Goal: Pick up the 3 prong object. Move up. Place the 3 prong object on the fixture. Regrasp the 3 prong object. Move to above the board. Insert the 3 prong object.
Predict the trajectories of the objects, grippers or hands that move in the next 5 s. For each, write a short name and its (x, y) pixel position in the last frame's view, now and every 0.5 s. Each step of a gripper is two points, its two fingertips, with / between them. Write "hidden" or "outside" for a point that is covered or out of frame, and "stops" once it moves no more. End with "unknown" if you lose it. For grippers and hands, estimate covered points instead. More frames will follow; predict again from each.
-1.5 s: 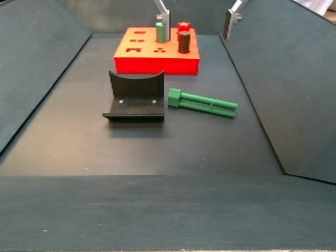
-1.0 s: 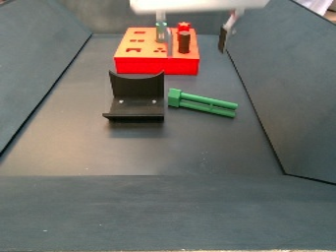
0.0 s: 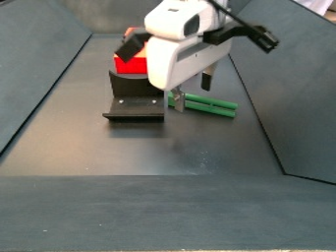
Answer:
green three-prong object: (200, 103) (200, 104) (200, 105) (200, 106) (202, 107) (203, 103) (204, 84) (207, 59) (210, 31) (198, 36) (173, 45)
gripper: (181, 108)/(204, 90) (188, 112)/(203, 94) (188, 117)/(202, 98) (192, 111)/(199, 103) (193, 111)/(200, 103) (195, 111)/(201, 102) (195, 90)/(202, 82) (198, 67)/(205, 60) (203, 36)/(210, 29) (186, 45)/(199, 40) (160, 53)/(177, 50)

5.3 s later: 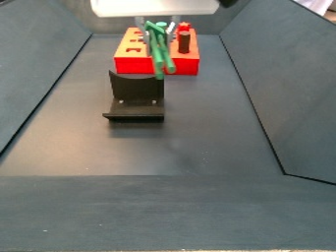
green three-prong object: (160, 48) (151, 40) (143, 32) (135, 24) (137, 51) (136, 82) (134, 86) (136, 88) stops
gripper: (148, 54)/(167, 53) (129, 40)/(149, 40) (124, 26)/(144, 27) (125, 22)/(145, 23) (128, 40)/(147, 39) (128, 71)/(145, 71) (126, 74)/(143, 74) (114, 70)/(152, 71) (108, 42)/(150, 43) (104, 13)/(148, 13) outside

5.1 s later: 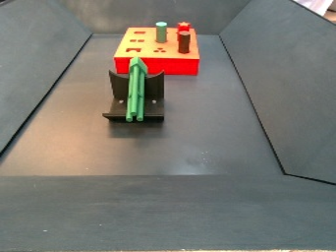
green three-prong object: (136, 88) (136, 88) (136, 88) (136, 88) (136, 88) (136, 88) (136, 88) (136, 88) (136, 84) (136, 62) (135, 32)
gripper: outside outside outside outside outside outside (114, 29)/(155, 26) (117, 57)/(155, 56) (129, 71)/(145, 71) (128, 49)/(146, 49) (126, 20)/(147, 20)

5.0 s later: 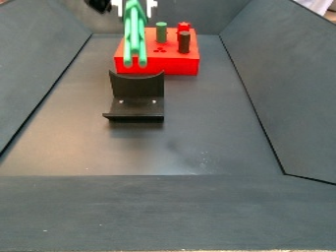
green three-prong object: (135, 32) (131, 4) hidden hidden hidden hidden hidden (161, 3) (155, 9) (153, 14) (152, 18)
gripper: (126, 20)/(147, 20) outside outside outside outside outside outside outside outside outside outside

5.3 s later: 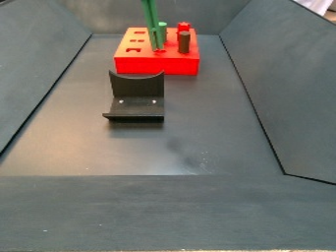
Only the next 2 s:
green three-prong object: (152, 21) (153, 22) (155, 20) (155, 25) (157, 32)
gripper: outside outside outside (143, 3)/outside (151, 16)/(160, 11)

